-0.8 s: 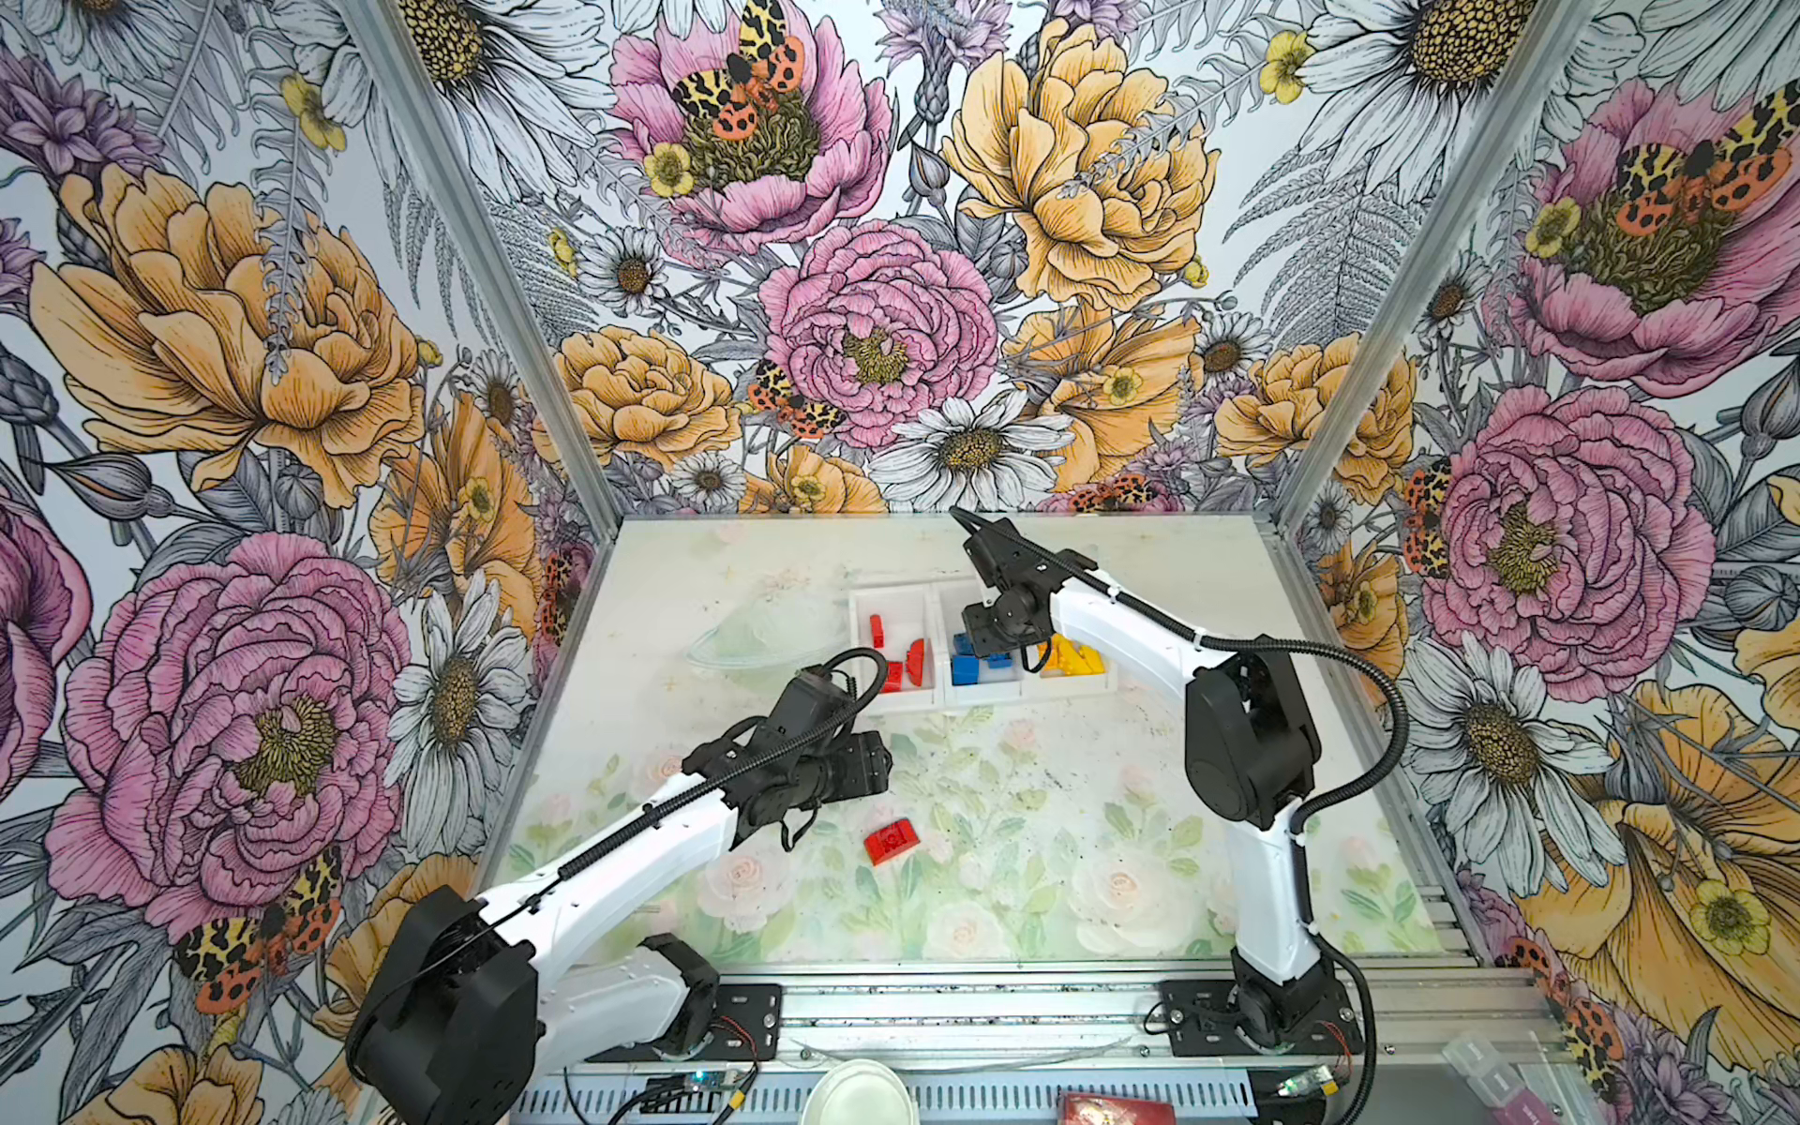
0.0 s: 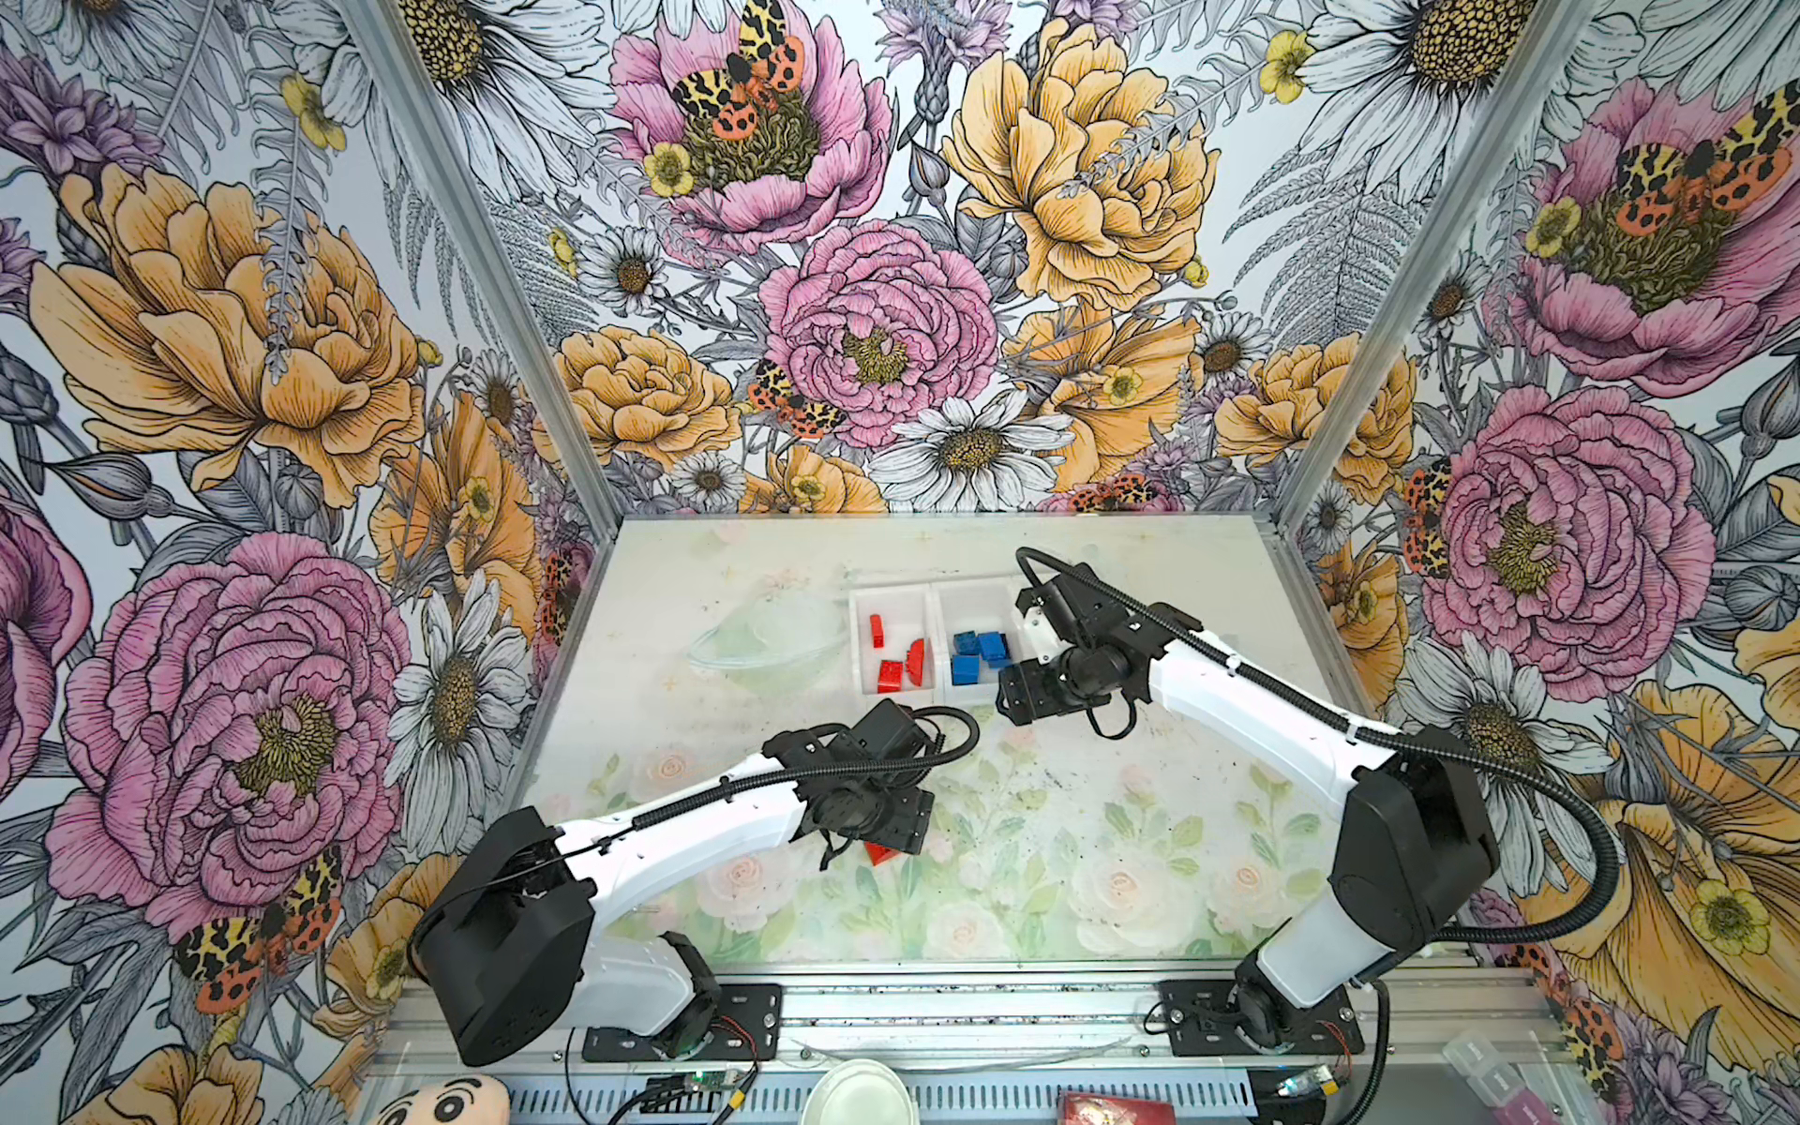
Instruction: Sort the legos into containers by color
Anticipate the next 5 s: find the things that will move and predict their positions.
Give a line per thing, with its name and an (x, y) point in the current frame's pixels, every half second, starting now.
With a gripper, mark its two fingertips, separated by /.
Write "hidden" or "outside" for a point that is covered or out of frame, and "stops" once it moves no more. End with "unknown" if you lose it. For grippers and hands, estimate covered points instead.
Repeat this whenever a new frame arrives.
red rectangular lego brick: (892, 841) (892, 841) (892, 841) (890, 844) hidden hidden hidden hidden hidden (897, 638) (897, 638)
robot's left gripper: (870, 814)/(925, 829) (871, 821)/(923, 845) (874, 828)/(919, 854) (884, 835)/(909, 849) (889, 825)/(910, 836) (883, 755)/(905, 761) (880, 670)/(903, 671) (893, 623)/(914, 623) (895, 622)/(915, 623) (885, 621)/(919, 622) (879, 617)/(927, 620)
robot's right gripper: (1001, 706)/(1052, 695) (1019, 741)/(1074, 732) (1030, 748)/(1086, 742) (1038, 745)/(1094, 740) (1041, 745)/(1098, 741) (1043, 747)/(1100, 744) (1042, 744)/(1100, 742) (1040, 739)/(1097, 739) (1041, 737)/(1098, 737) (1041, 735)/(1098, 735) (1052, 721)/(1112, 721)

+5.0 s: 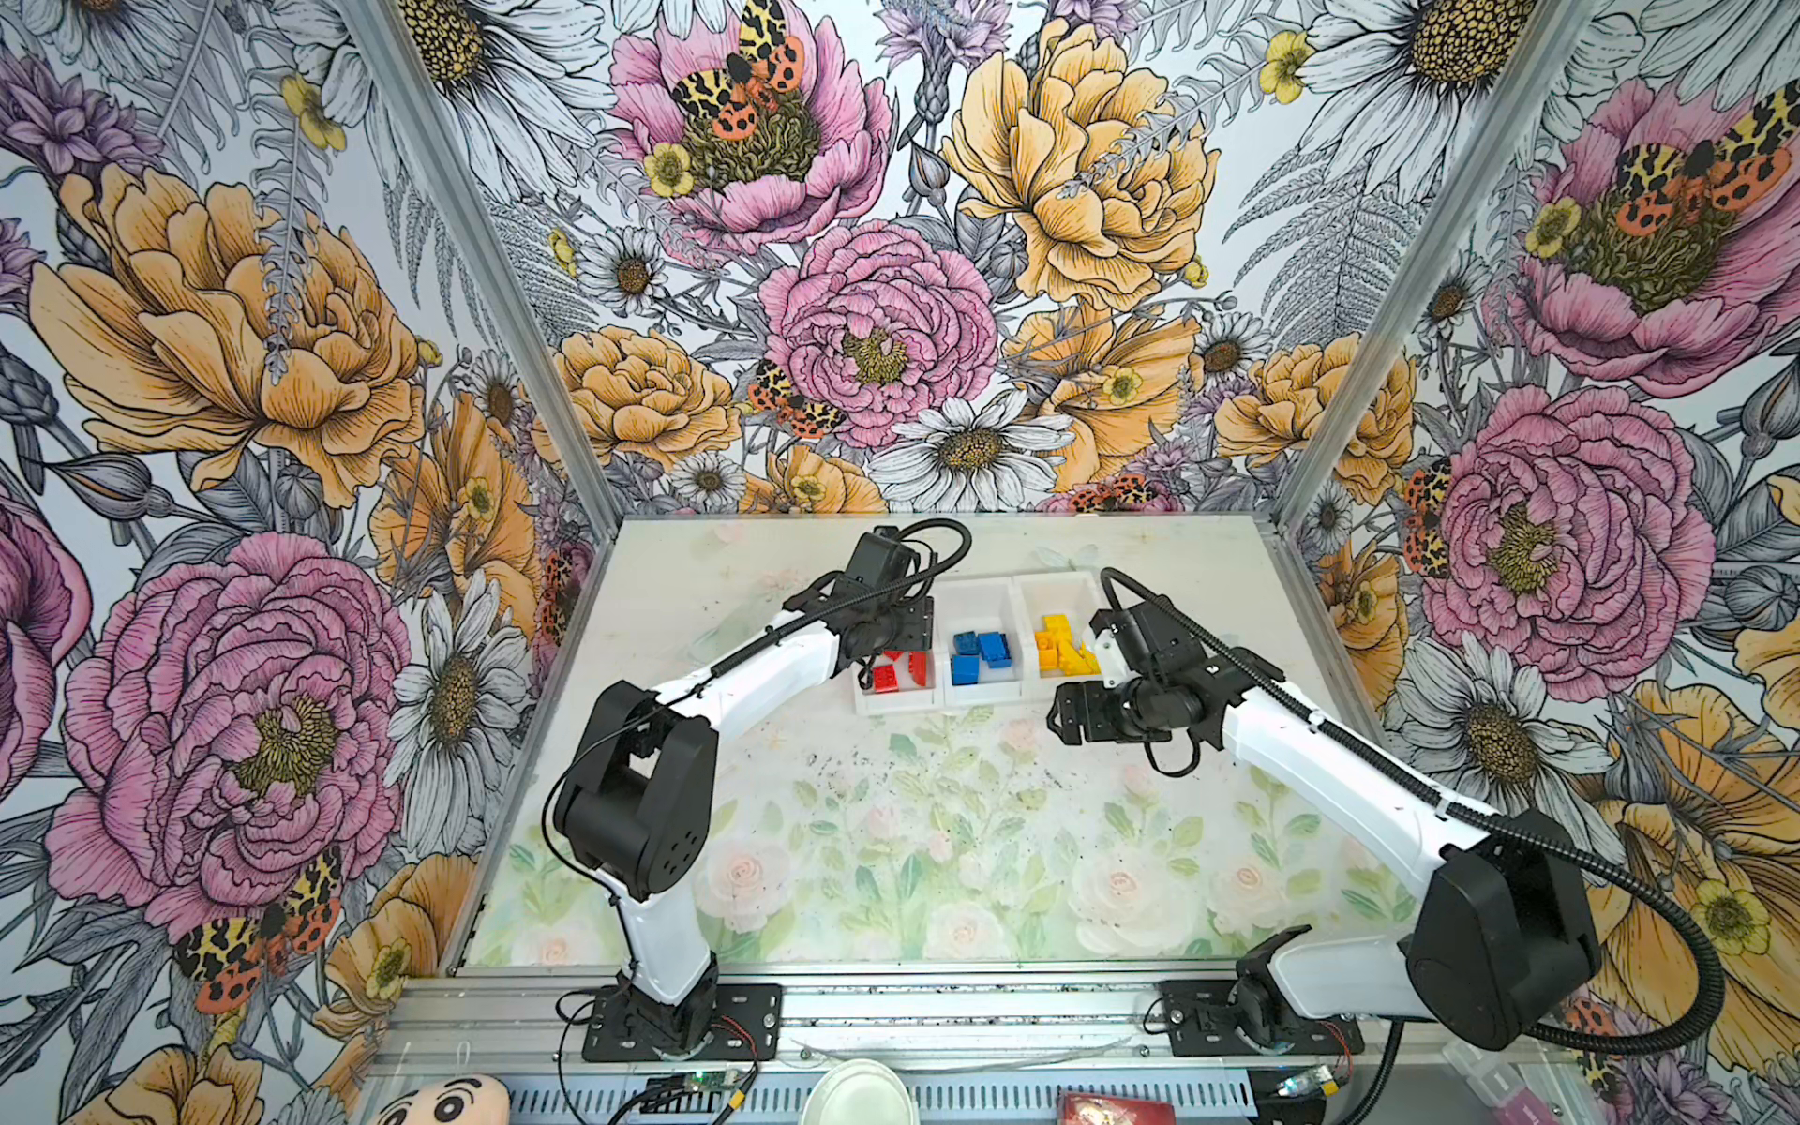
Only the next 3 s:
robot's left gripper: (879, 617)/(927, 620) (788, 650)/(857, 647) (702, 656)/(775, 645) (667, 663)/(738, 649) stops
robot's right gripper: (1052, 721)/(1112, 721) (1087, 671)/(1159, 668) (1161, 660)/(1236, 664) (1175, 662)/(1248, 667) stops

